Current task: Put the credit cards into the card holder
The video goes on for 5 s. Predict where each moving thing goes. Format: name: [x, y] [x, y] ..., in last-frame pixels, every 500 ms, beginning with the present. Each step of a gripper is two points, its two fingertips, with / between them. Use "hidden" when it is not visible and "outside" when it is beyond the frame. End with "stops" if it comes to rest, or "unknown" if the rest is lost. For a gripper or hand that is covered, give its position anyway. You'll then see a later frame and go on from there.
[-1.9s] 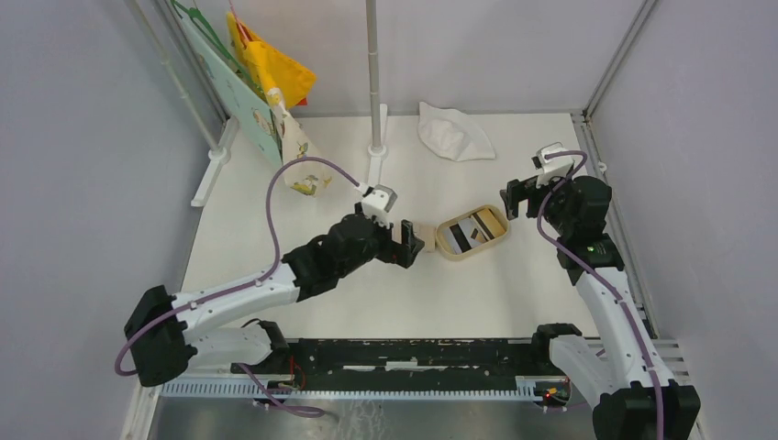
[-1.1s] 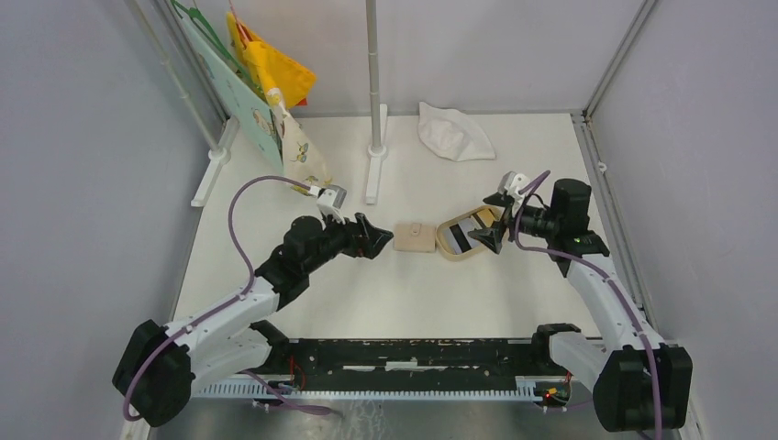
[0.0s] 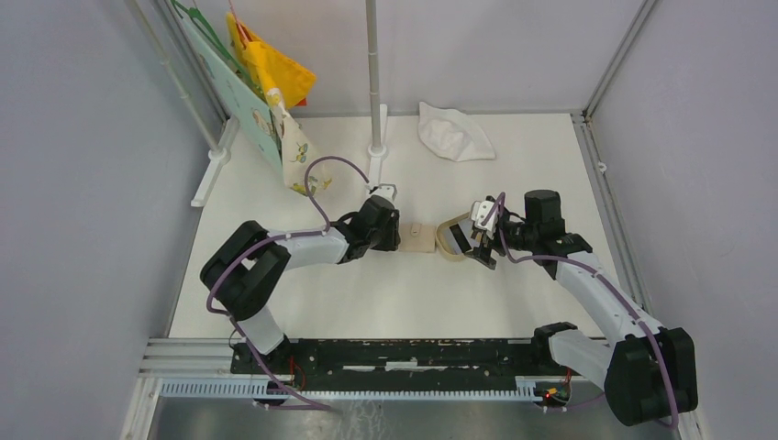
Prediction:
tan card holder: [415, 237] [415, 237] [417, 239] [413, 265] [429, 295] [432, 303] [433, 303] [435, 303] [436, 303] [436, 298] [430, 283]
robot's left gripper: [390, 239]/[398, 240] [395, 237]/[406, 238] [400, 238]/[400, 238] [401, 264]/[401, 264] [414, 287]/[414, 287] [420, 291]/[420, 291] [421, 291]/[421, 291] [422, 292]/[422, 292] [422, 292]/[422, 292] [418, 282]/[418, 282] [414, 263]/[417, 265]
robot's right gripper: [465, 252]/[473, 220] [463, 253]/[471, 220] [462, 254]/[469, 221] [455, 287]/[450, 250] [448, 297]/[440, 279] [444, 303]/[437, 290] [443, 303]/[434, 288] [443, 303]/[433, 288] [439, 298]/[438, 295] [438, 287]/[438, 287] [436, 278]/[436, 278]

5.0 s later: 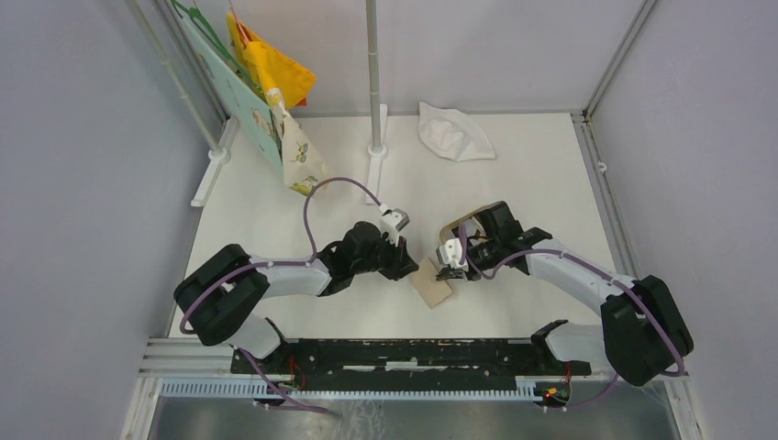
tan card holder: [430, 283] [423, 292] [424, 292] [423, 294] [422, 297] [421, 288] [420, 279] [420, 275] [423, 278] stops
robot's left gripper: [415, 264]/[417, 266] [394, 251]/[409, 257] [385, 267]/[404, 266] [383, 275]/[397, 275] [389, 286]/[397, 286] [391, 276]/[391, 276] [390, 263]/[390, 263] [393, 266]/[393, 266] [396, 267]/[396, 267] stops
robot's right gripper: [436, 278]/[436, 278] [432, 282]/[432, 282] [429, 277]/[429, 277] [430, 272]/[430, 272] [432, 271]/[432, 271] [444, 272]/[443, 269] [455, 272]/[454, 261] [441, 279]/[440, 270] stops

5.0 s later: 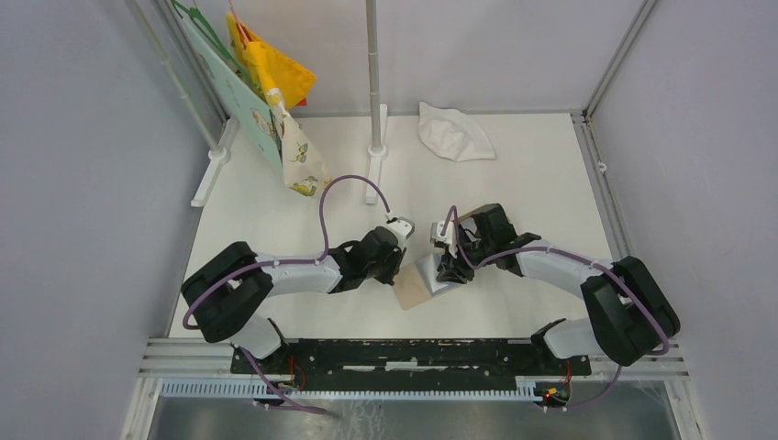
robot's left gripper: [398, 270]/[398, 270] [399, 271]/[399, 271] [402, 273]/[402, 273] [409, 275]/[409, 275] [401, 269]/[405, 271] [410, 269]/[412, 270] [420, 277]/[420, 277] [415, 283]/[415, 283] [412, 268]/[412, 268] [407, 258]/[407, 258] [401, 238]/[412, 244]
robot's right gripper: [436, 278]/[437, 270] [436, 281]/[439, 265] [430, 287]/[430, 275] [422, 289]/[422, 280] [420, 296]/[420, 286] [420, 304]/[419, 293] [419, 306]/[418, 298] [422, 301]/[421, 296] [433, 275]/[432, 267] [453, 247]/[456, 233] [479, 224]/[491, 210]

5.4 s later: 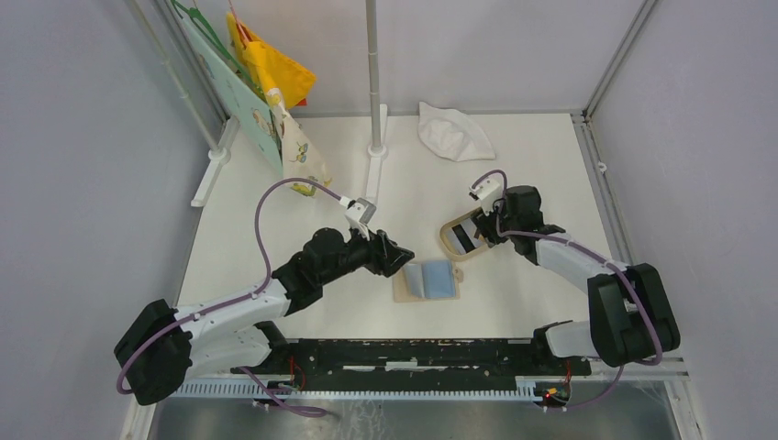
robot's left gripper: [398, 244]/[413, 253] [399, 248]/[413, 256] [401, 250]/[416, 258] [401, 252]/[415, 260] [401, 252]/[415, 260] [403, 253]/[416, 261] [404, 253]/[418, 261] [407, 254]/[419, 262] [406, 254]/[419, 262] [411, 254]/[423, 261] [429, 239]/[442, 240]
robot's right gripper: [483, 230]/[498, 218] [480, 225]/[492, 218] [479, 224]/[495, 214] [480, 232]/[499, 218] [476, 229]/[490, 219] [478, 227]/[483, 224] [477, 232]/[494, 220] [477, 234]/[496, 217] [478, 230]/[491, 218] [474, 228]/[487, 217] [468, 231]/[479, 223]

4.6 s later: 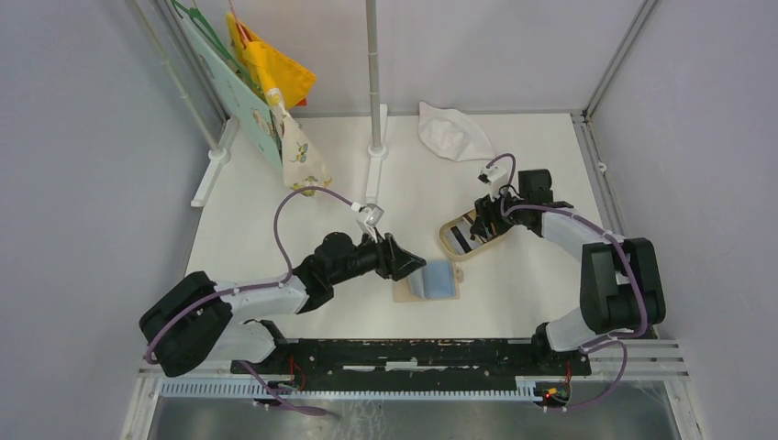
gold credit card with black stripe: [487, 224] [483, 225] [483, 225] [483, 225] [483, 225] [479, 223] [472, 220] [471, 219] [471, 220] [473, 222] [467, 232]
robot's left gripper: [413, 254]/[425, 260] [435, 235]/[448, 235] [451, 221]/[465, 216] [455, 221]/[468, 215] [469, 222]/[472, 220] [472, 220]/[472, 220] [468, 217]/[468, 217] [471, 213]/[471, 213] [474, 215]/[474, 215] [471, 216]/[473, 217] [462, 210]/[467, 211]
robot's right gripper: [472, 228]/[485, 219] [468, 231]/[479, 224] [467, 230]/[477, 224] [467, 230]/[476, 223] [467, 232]/[476, 224] [471, 233]/[483, 219] [474, 235]/[485, 220] [469, 239]/[478, 224] [468, 234]/[475, 223] [470, 234]/[473, 229] [472, 234]/[473, 233]

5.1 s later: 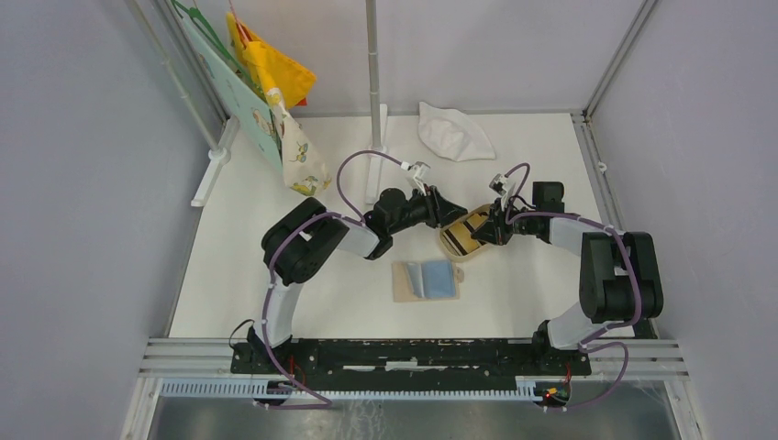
robot's left gripper: [462, 209]/[467, 211] [449, 212]/[455, 214] [406, 207]/[422, 211] [406, 226]/[425, 229] [429, 242]/[443, 244] [431, 244]/[443, 246] [435, 242]/[446, 243] [435, 243]/[445, 244] [436, 241]/[446, 243] [438, 232]/[447, 234] [439, 225]/[449, 226]
robot's right gripper: [472, 234]/[473, 233] [471, 238]/[479, 229] [475, 216]/[489, 202] [475, 225]/[489, 212] [473, 230]/[486, 219] [477, 232]/[491, 219] [472, 236]/[482, 227] [469, 234]/[476, 228] [465, 234]/[471, 230] [468, 234]/[474, 231] [476, 231]/[481, 230]

